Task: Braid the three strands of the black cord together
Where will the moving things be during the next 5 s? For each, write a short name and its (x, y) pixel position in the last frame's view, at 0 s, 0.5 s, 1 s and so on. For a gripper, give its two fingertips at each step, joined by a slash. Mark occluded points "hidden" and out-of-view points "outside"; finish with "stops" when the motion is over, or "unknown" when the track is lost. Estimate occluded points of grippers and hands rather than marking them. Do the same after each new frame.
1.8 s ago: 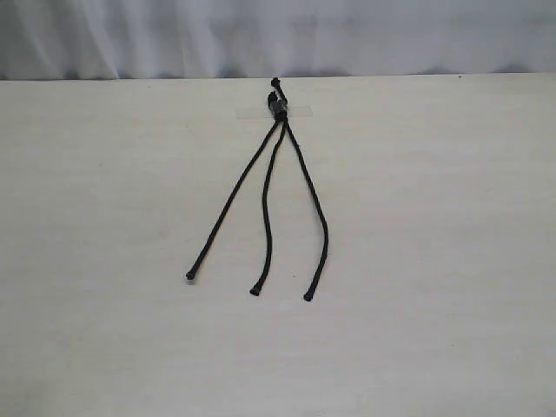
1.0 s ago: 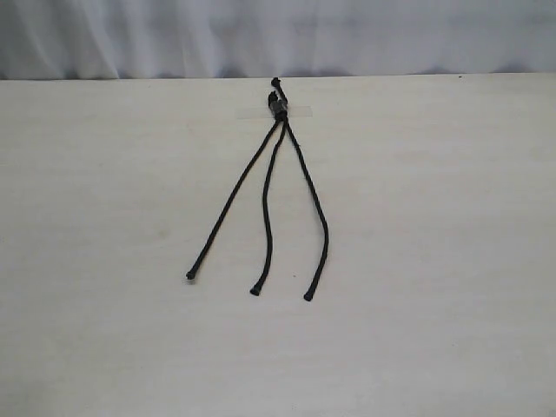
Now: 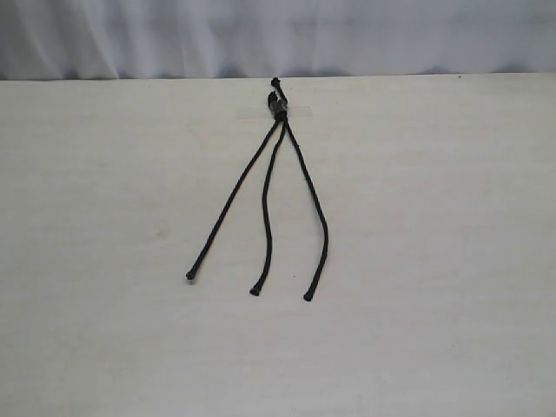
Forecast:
black three-strand cord: (269, 193) (269, 193) (269, 193) (269, 193) (269, 193) (269, 193) (269, 192) (268, 190) (267, 188) (254, 179) (251, 180)
robot's left gripper: outside outside outside outside (135, 101)/(135, 101) (214, 175)/(241, 191) (251, 219)/(280, 240) (259, 231)/(281, 249) (257, 229)/(258, 229) (175, 160)/(176, 161) (155, 169)/(156, 169)
robot's right gripper: outside outside (477, 64)/(481, 64) (375, 80)/(378, 78) (409, 133)/(413, 133) (392, 153)/(395, 152) (393, 151)/(396, 150) (393, 150)/(395, 149) stops

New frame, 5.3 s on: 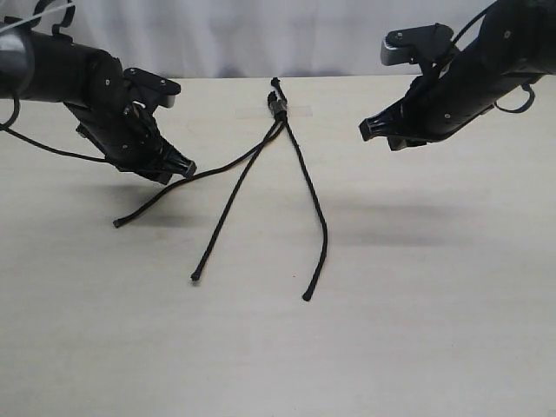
black three-strand cord: (251, 182) (251, 182) (251, 182) (258, 174) (272, 174) (268, 182) (259, 172) (316, 178) (316, 185) stops
robot's left gripper: (144, 170)/(167, 179) (134, 99)/(137, 100) (68, 15)/(68, 15) (68, 16)/(68, 16) (69, 16)/(69, 16) (70, 16)/(70, 16) stops
robot's right gripper: (392, 145)/(394, 145) (319, 164)/(334, 159) (185, 253)/(221, 232) (247, 227)/(250, 224) (355, 184)/(358, 183) (318, 239)/(321, 237) (307, 152)/(310, 150) (405, 127)/(409, 127) (407, 179)/(427, 172) (296, 189)/(307, 185) (279, 215)/(281, 213)

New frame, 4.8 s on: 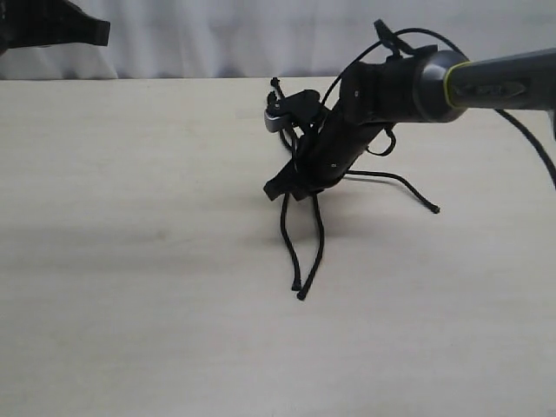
black three-strand cord: (317, 185) (307, 184) (303, 183) (303, 183) (303, 183) (303, 183) (293, 173) (281, 172) (277, 176) (285, 183) (301, 189)
robot's left gripper: (73, 19)/(73, 19) (73, 19)/(73, 19) (73, 19)/(73, 19) (159, 63)/(159, 63) (288, 191)/(317, 217) (304, 232)/(329, 259) (309, 244)/(310, 245) (177, 172)/(178, 172) (183, 198)/(184, 199) (192, 201)/(218, 216) (257, 229)/(280, 251)
robot's right gripper: (295, 198)/(297, 196) (225, 228)/(227, 226) (346, 160)/(349, 159) (396, 171)/(416, 166) (452, 165)/(479, 162) (468, 135)/(472, 135) (463, 134)/(467, 133) stops

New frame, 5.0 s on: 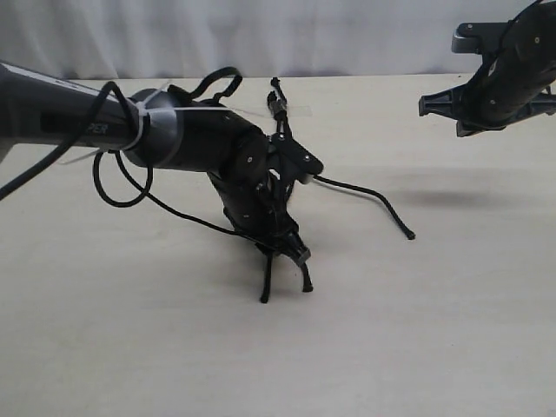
black three-strand cord: (301, 189) (294, 182) (288, 179) (281, 182) (280, 182) (281, 182) (286, 173) (295, 173) (273, 182) (278, 178) (286, 176)
robot's left gripper: (257, 229)/(280, 251) (249, 230)/(251, 232) (208, 191)/(209, 192) (211, 132)/(215, 135) (105, 12)/(105, 12) stops
robot's right gripper: (460, 132)/(463, 132) (460, 132)/(463, 132) (460, 132)/(463, 132) (399, 143)/(402, 143) (262, 230)/(293, 214) (249, 270)/(272, 256) (325, 186)/(328, 183) (360, 166)/(362, 164) (317, 237)/(319, 235) (334, 176)/(336, 174) (349, 159)/(351, 156)

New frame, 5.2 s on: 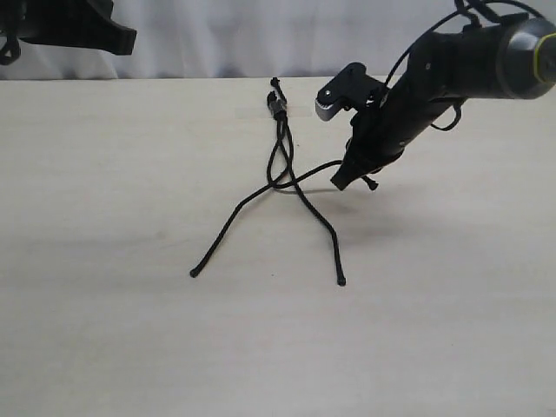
robot's left gripper: (105, 12)/(105, 12) (105, 12)/(105, 12) (86, 3)/(87, 3) outside outside outside outside outside stops
robot's right gripper: (350, 171)/(352, 169) (350, 189)/(384, 158) (438, 42)/(442, 40) (541, 21)/(546, 20) outside outside outside outside outside outside (549, 163)/(553, 162)

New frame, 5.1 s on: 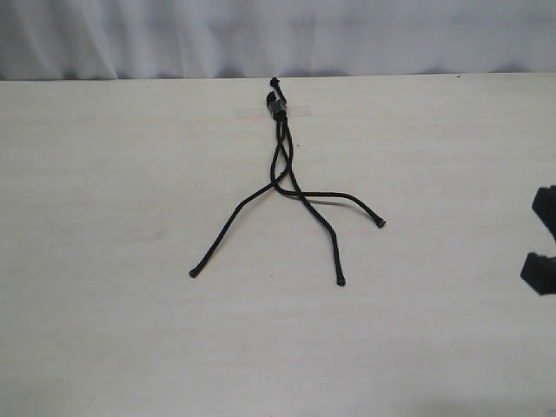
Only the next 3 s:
robot's right gripper: (541, 195)/(545, 194) outside outside stops

